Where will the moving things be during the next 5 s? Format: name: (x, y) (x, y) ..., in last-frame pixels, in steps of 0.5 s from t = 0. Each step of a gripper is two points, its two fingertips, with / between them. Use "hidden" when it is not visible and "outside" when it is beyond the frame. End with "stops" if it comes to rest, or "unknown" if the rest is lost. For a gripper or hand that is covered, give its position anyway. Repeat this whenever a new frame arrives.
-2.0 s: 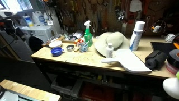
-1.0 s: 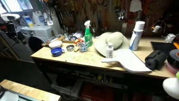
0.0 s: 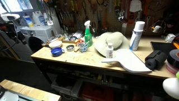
gripper: (26, 44)/(20, 43) (26, 44)/(20, 43) (26, 44)/(20, 43) (34, 43)/(29, 42) (46, 51)/(43, 47) (46, 50)/(43, 47) (47, 49)/(44, 46) (64, 43)/(62, 40) (69, 41)/(67, 38) (60, 36)/(61, 33) (68, 42)/(67, 41)

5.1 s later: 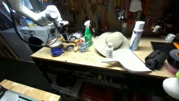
red-orange packet: (79, 42) (79, 42) (79, 42) (79, 42) (79, 42) (80, 42) (80, 41) (80, 37) (75, 35) (68, 37) (62, 41)
gripper: (68, 43)/(68, 41) (72, 43)/(69, 42) (75, 44)/(71, 42) (76, 43)/(73, 42) (77, 44)/(73, 42) (78, 44)/(75, 43) (79, 45)/(77, 43) (79, 40)/(77, 39) (74, 38)/(71, 37) (68, 40)/(64, 40) (62, 43)/(59, 42)

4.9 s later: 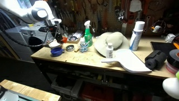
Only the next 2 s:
red-orange packet: (63, 40) (58, 44) (57, 46) (56, 48) (55, 49)
gripper: (63, 43)/(59, 42) (57, 46)/(54, 45) (53, 49)/(52, 47) (54, 49)/(52, 47) (57, 47)/(55, 44)

